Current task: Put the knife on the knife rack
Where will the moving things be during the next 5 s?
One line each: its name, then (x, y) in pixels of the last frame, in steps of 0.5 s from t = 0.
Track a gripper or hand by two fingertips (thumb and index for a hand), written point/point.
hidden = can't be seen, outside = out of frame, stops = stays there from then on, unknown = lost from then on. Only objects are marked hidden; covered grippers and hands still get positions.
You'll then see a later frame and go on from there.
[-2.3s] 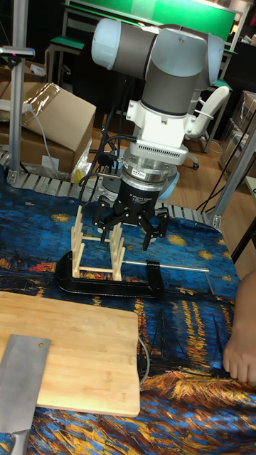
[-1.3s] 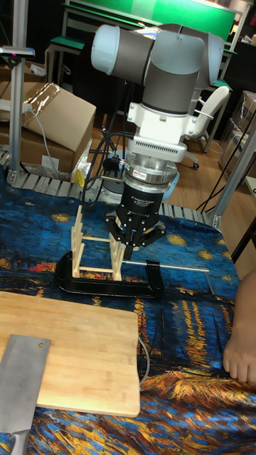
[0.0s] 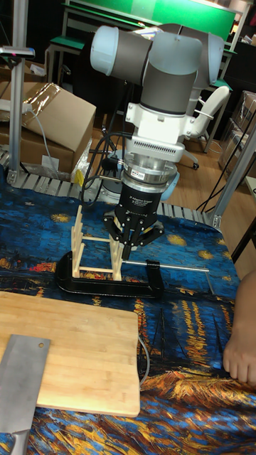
black two-finger gripper: (124, 259)/(127, 260) (122, 260)/(128, 261) (121, 260)/(130, 261) (110, 264)/(128, 266) (97, 271)/(123, 274) (90, 277)/(119, 280) (81, 284)/(112, 287) (64, 296)/(98, 298) (49, 318)/(84, 318) (42, 329)/(78, 329) (40, 330)/(77, 332)

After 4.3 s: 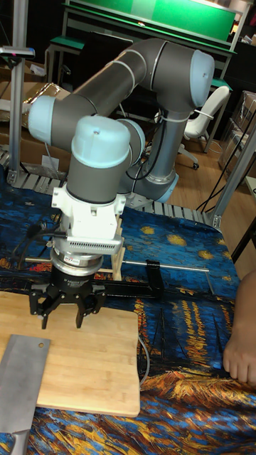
black two-finger gripper: (44, 328)/(79, 327) (41, 330)/(78, 330) (38, 331)/(77, 333) (26, 349)/(66, 350) (13, 367)/(55, 367) (21, 369)/(63, 368) (29, 371)/(71, 369) (40, 356)/(83, 354) (53, 337)/(96, 336) (46, 342)/(89, 341) (39, 347)/(83, 346)

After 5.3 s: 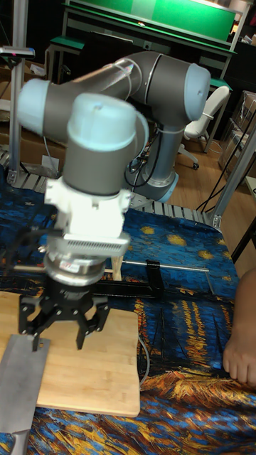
black two-finger gripper: (34, 351)/(79, 349) (27, 354)/(71, 353) (17, 359)/(61, 359) (3, 385)/(50, 381) (1, 407)/(45, 403) (0, 429)/(42, 425) (1, 440)/(38, 437) (5, 445)/(34, 444) (7, 450)/(29, 450) (6, 452)/(23, 453) (4, 452)/(19, 453)

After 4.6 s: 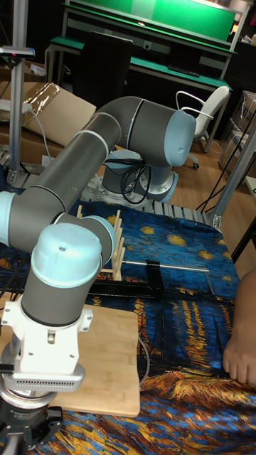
steel cleaver knife: (20, 395) (19, 396) (18, 396) (17, 396) (18, 394) (22, 388) (26, 382) (38, 379) (60, 380) (78, 381) (90, 385)
black two-finger gripper: (6, 453)/(22, 453) (4, 452)/(18, 453) (2, 451)/(13, 453) (0, 450)/(9, 453) (1, 445)/(9, 448) (5, 434)/(18, 437) (9, 423)/(27, 426) (21, 416)/(42, 420) (45, 417)/(65, 421) (64, 418)/(84, 422) (75, 424)/(94, 428)

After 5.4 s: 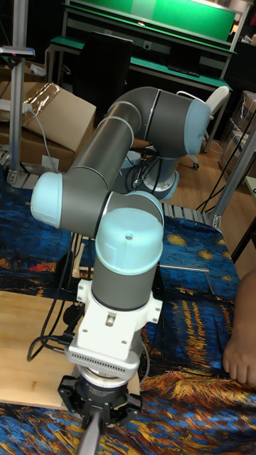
steel cleaver knife: (98, 389) (101, 393) (99, 395) (98, 397) (95, 397) (93, 396) (90, 394) (87, 393) (81, 392) (65, 385) (62, 377)
black two-finger gripper: (84, 428)/(103, 433) (87, 433)/(106, 438) (79, 440)/(105, 446) (70, 445)/(104, 453) (63, 445)/(97, 453) (58, 444)/(92, 453) (55, 441)/(88, 452) (55, 442)/(84, 452) (55, 445)/(79, 453) (48, 439)/(71, 447) (45, 430)/(67, 437)

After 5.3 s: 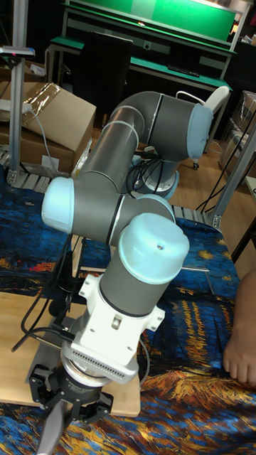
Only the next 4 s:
steel cleaver knife: (61, 372) (68, 366) (77, 356) (87, 346) (93, 337) (98, 329) (102, 321) (96, 346) (90, 372)
black two-finger gripper: (44, 425)/(64, 431) (49, 409)/(73, 417) (60, 398)/(84, 406) (72, 388)/(95, 394) (78, 379)/(102, 385) (84, 371)/(107, 376) (90, 363)/(112, 367) (85, 393)/(109, 396) (81, 424)/(105, 425)
human hand: (255, 370)/(252, 385) (255, 370)/(252, 385) (255, 370)/(252, 385) (255, 370)/(252, 385) (255, 370)/(252, 385) (255, 370)/(252, 385) (255, 370)/(252, 384) (227, 376)/(210, 379) (199, 382)/(167, 374)

